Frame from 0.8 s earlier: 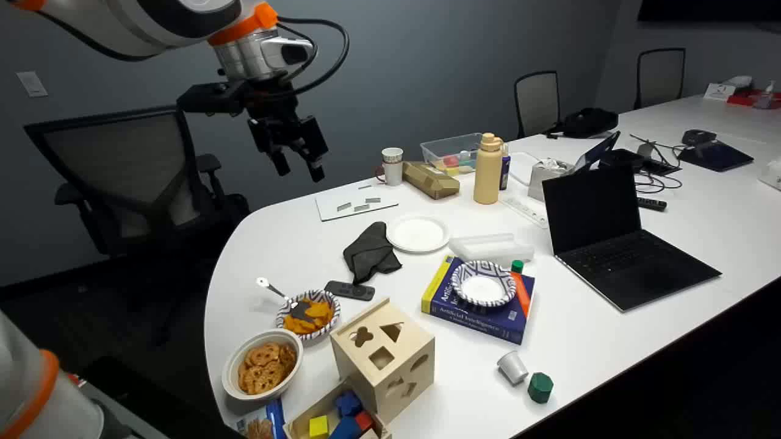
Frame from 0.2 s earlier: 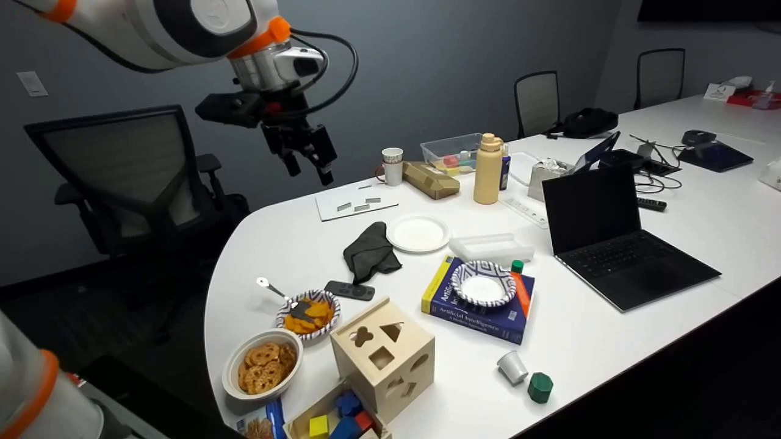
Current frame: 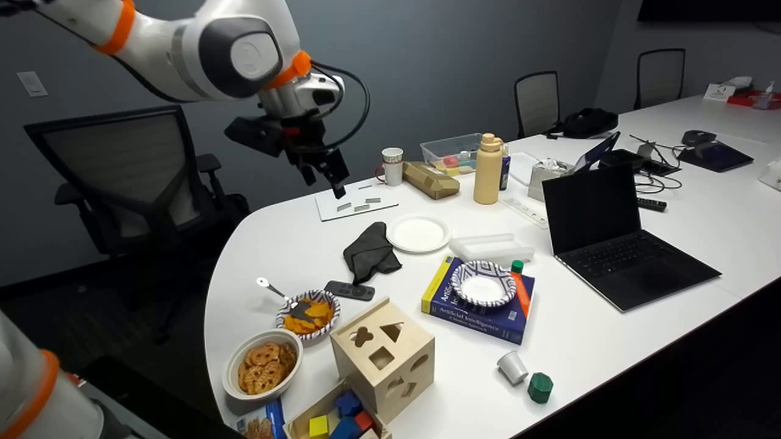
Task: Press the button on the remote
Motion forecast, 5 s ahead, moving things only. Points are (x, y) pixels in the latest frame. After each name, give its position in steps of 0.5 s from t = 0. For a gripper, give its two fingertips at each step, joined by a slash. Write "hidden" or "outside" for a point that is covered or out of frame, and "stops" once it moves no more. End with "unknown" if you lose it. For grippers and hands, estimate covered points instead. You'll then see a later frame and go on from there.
gripper: (342, 197)/(314, 185) (361, 236)/(342, 222) (359, 257)/(354, 250) (357, 267)/(357, 267) (357, 279)/(357, 279) (355, 286)/(355, 286) (354, 290)/(354, 290) (357, 290)/(357, 290) (357, 289)/(357, 289) (361, 286)/(361, 286) (364, 266)/(364, 266)

